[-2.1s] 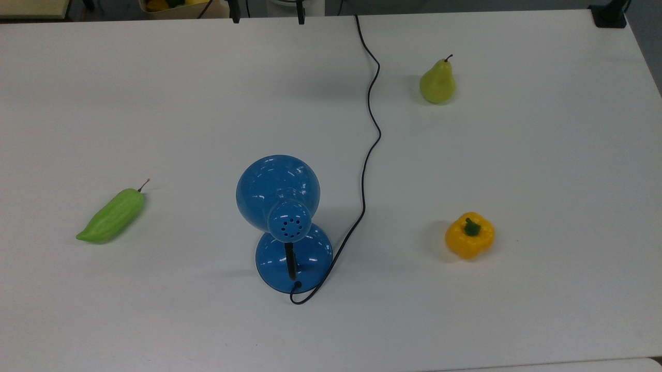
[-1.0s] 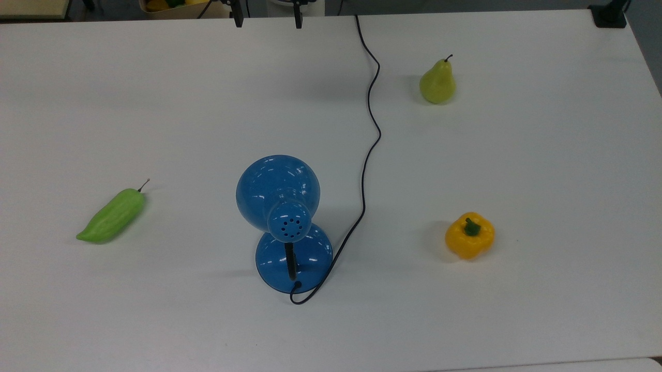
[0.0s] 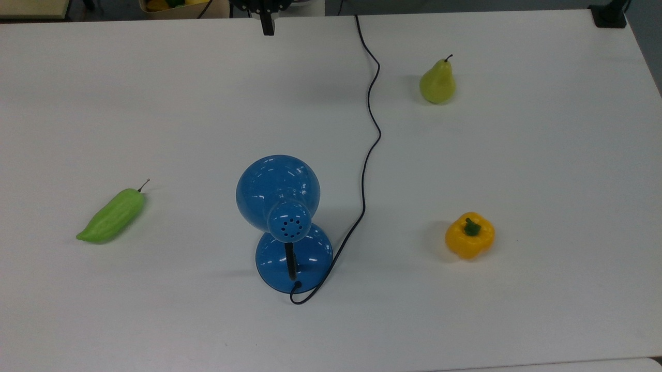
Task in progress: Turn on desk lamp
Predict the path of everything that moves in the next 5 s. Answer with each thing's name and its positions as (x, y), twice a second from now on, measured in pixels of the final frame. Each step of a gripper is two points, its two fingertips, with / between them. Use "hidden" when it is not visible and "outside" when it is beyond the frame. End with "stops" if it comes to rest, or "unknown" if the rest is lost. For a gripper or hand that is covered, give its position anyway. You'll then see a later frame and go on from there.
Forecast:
black two-finger gripper: (266, 34)/(272, 34) (268, 48)/(274, 48) (272, 78)/(277, 78) (273, 117)/(278, 117) (271, 153)/(276, 153) (271, 182)/(276, 182) (274, 202)/(279, 202) (281, 217)/(286, 217) (287, 227)/(293, 227) stops

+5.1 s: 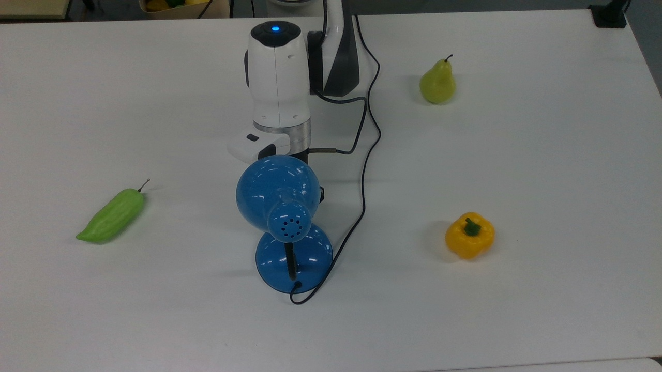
black two-finger gripper: (289, 227)/(294, 227) (288, 223)/(293, 223) (288, 224)/(293, 224) (288, 224)/(293, 224) (288, 225)/(293, 225) (288, 225)/(293, 225) (289, 225)/(294, 225) (289, 226)/(294, 226) (290, 228)/(295, 228) (296, 203)/(302, 203) (287, 120)/(309, 120)

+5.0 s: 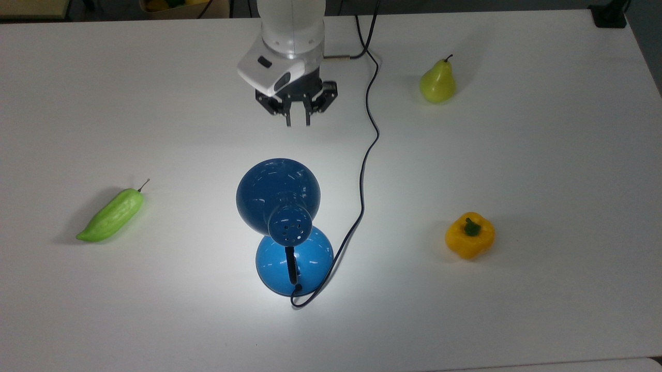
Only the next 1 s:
black two-finger gripper: (289, 125)/(308, 125) (265, 49)/(322, 48) outside

